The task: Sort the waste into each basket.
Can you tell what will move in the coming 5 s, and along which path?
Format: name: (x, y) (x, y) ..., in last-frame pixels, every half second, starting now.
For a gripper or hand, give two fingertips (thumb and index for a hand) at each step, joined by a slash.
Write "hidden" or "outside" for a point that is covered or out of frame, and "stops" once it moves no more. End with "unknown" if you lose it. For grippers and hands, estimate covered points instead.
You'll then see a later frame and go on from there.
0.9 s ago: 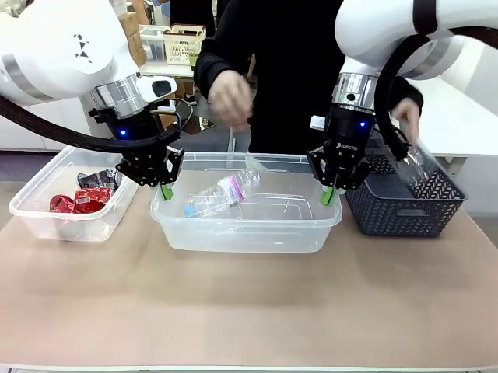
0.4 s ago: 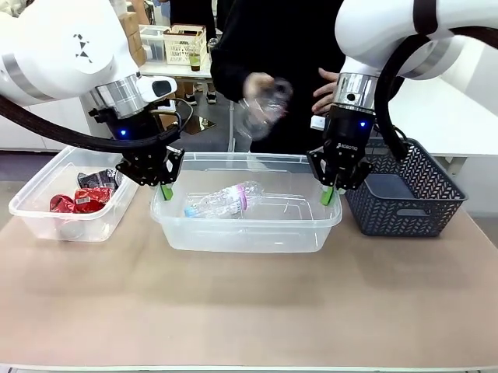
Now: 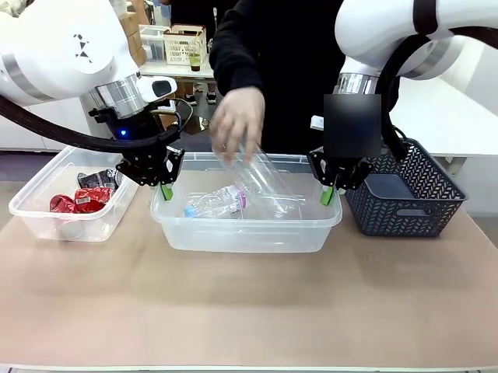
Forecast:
clear plastic bin: (247, 203) (247, 203) (247, 203) (246, 201) (245, 187) (243, 171) (242, 169) (242, 169) (247, 163) stops
small plastic bottle with blue cap: (223, 201) (218, 200) (217, 200) (218, 198) (219, 184) (220, 166) (219, 165) (219, 165) (224, 159) (221, 164) (222, 164)
large clear plastic bottle: (255, 177) (263, 187) (265, 189) (265, 188) (260, 174) (255, 158) (255, 156) stops
hand on the left: (258, 148)/(247, 163) (245, 141)/(234, 153) (225, 119)/(244, 145) (192, 115)/(199, 149) (191, 120)/(191, 154) (198, 126)/(195, 160) (198, 124)/(195, 159) (198, 126)/(196, 159) (203, 124)/(204, 155) (203, 128)/(202, 158) (201, 128)/(203, 157)
hand on the right: outside (390, 112)/(391, 121) (326, 139)/(332, 150) (306, 125)/(301, 155) (304, 128)/(294, 158) (303, 138)/(290, 162) (303, 137)/(289, 162) (302, 135)/(290, 162) (295, 127)/(294, 158) (293, 129)/(290, 157) (291, 129)/(289, 155)
robot's left gripper: (169, 197)/(167, 197) (169, 197)/(167, 197) (169, 197)/(167, 197) (170, 197)/(167, 197) (179, 157)/(177, 158) (182, 163)/(180, 163) (182, 162)/(180, 163) (189, 159)/(171, 163) (197, 153)/(180, 156) (198, 127)/(167, 131) (196, 132)/(164, 136)
robot's right gripper: (328, 204)/(326, 203) (328, 204)/(326, 203) (328, 204)/(326, 203) (328, 204)/(326, 204) (315, 172)/(313, 172) (311, 172)/(309, 172) (311, 172)/(309, 171) (320, 171)/(301, 168) (320, 146)/(303, 141) (338, 136)/(307, 127) (339, 144)/(307, 135)

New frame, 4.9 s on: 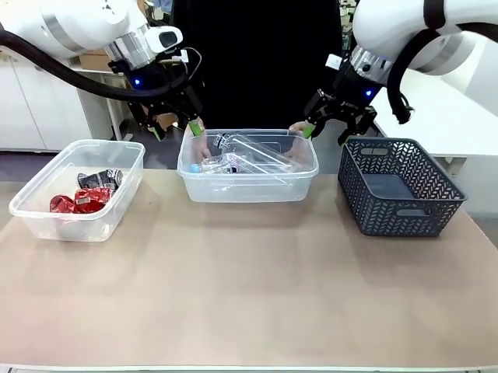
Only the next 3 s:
clear plastic bin: (247, 166) (250, 164) (233, 163) (195, 179) (174, 191) stops
small plastic bottle with blue cap: (221, 164) (224, 162) (226, 155) (211, 172) (202, 185) stops
large clear plastic bottle: (258, 155) (261, 154) (226, 159) (190, 177) (175, 188) stops
hand on the left: (200, 128)/(202, 157) (206, 127)/(206, 155) (203, 125)/(199, 142) (195, 134)/(188, 143) outside outside outside
hand on the right: (290, 128)/(289, 155) (295, 130)/(289, 156) (282, 144)/(277, 177) (271, 145)/(265, 166) (302, 156)/(303, 164) outside outside
robot's left gripper: (196, 133)/(164, 137) (197, 131)/(165, 135) (199, 124)/(166, 128) (184, 102)/(144, 110) (182, 120)/(140, 126) (152, 37)/(132, 85) (100, 45)/(100, 107)
robot's right gripper: (339, 144)/(307, 135) (339, 143)/(307, 134) (344, 135)/(312, 124) (420, 148)/(386, 126) (432, 170)/(396, 153) (460, 130)/(460, 70) (491, 108)/outside

